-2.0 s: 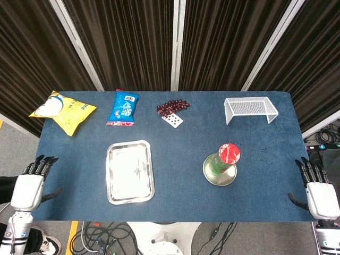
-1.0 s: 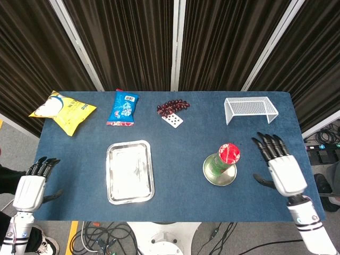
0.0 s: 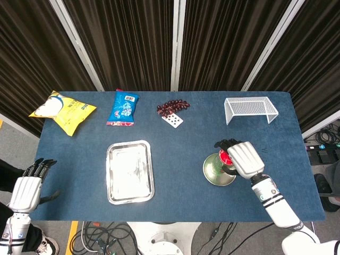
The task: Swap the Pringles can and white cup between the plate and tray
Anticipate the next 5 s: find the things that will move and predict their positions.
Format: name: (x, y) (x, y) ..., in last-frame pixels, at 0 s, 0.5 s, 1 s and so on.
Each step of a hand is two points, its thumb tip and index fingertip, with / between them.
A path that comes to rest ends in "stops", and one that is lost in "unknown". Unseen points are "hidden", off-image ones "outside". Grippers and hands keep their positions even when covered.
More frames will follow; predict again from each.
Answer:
green Pringles can with red lid: (223, 160) (210, 149) (185, 145) (169, 146) (166, 145) stops
small white cup: (130, 166) (130, 166) (130, 166) (130, 166) (130, 166) (130, 166) (130, 166) (130, 166) (130, 166) (132, 168) (145, 175)
left robot hand: (59, 192)/(56, 161) (59, 192)/(56, 161) (58, 192)/(55, 162) (58, 193)/(55, 163) (58, 193)/(55, 163) (72, 190)/(73, 159) (102, 185)/(107, 154) (123, 180)/(132, 154) (128, 179)/(137, 158) (131, 179)/(139, 162) (144, 184)/(153, 170)
right robot hand: (222, 167)/(215, 146) (210, 156)/(202, 137) (184, 150)/(176, 131) (167, 149)/(159, 131) (170, 154)/(156, 122) (199, 149)/(187, 109) (256, 158)/(261, 117) (272, 160)/(279, 118) (274, 160)/(282, 119) (276, 159)/(285, 119) (282, 159)/(293, 119)

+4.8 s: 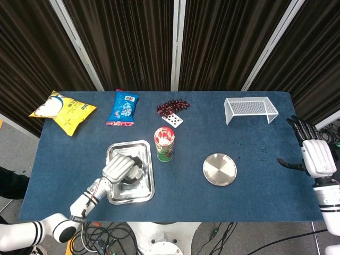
green Pringles can with red lid: (165, 144) (165, 144) (165, 144) (165, 144) (165, 144) (165, 144) (165, 144) (165, 144) (164, 143) (157, 142) (131, 147)
small white cup: (134, 172) (160, 181) (178, 184) hidden hidden (176, 171) stops
left robot hand: (134, 181)/(142, 166) (158, 190)/(170, 176) (175, 192)/(190, 179) (176, 192)/(193, 178) (156, 173)/(170, 154) (140, 151)/(150, 126) (155, 153)/(173, 126) (165, 154)/(186, 128) (163, 152)/(178, 132) (156, 149)/(166, 132) (130, 153)/(139, 135)
right robot hand: (277, 159)/(287, 119) (288, 158)/(302, 118) (294, 157)/(313, 118) (296, 157)/(315, 118) (294, 157)/(313, 117) (293, 157)/(311, 118) (291, 158)/(308, 119) (289, 159)/(305, 120) (288, 160)/(302, 122) (285, 160)/(297, 121) (279, 161)/(289, 121)

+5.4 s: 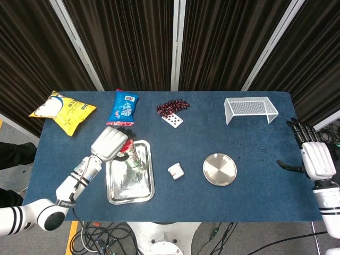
small white cup: (176, 171) (176, 171) (176, 171) (176, 171) (176, 171) (176, 171) (176, 170) (185, 167) (211, 166) (218, 169) (222, 167)
left robot hand: (127, 156)/(135, 137) (122, 156)/(132, 133) (97, 159)/(102, 130) (64, 173)/(60, 142) (58, 178)/(52, 148) (55, 181)/(48, 152) (56, 182)/(49, 152) (56, 183)/(49, 152) (58, 183)/(52, 152) (57, 185)/(51, 154) (54, 191)/(49, 158)
right robot hand: (277, 161)/(286, 121) (272, 162)/(279, 122) (253, 166)/(252, 129) (213, 176)/(198, 144) (193, 180)/(175, 151) (180, 181)/(163, 155) (179, 177)/(166, 158) (187, 174)/(178, 157) (212, 174)/(205, 154) (226, 179)/(216, 146) (248, 178)/(246, 143)

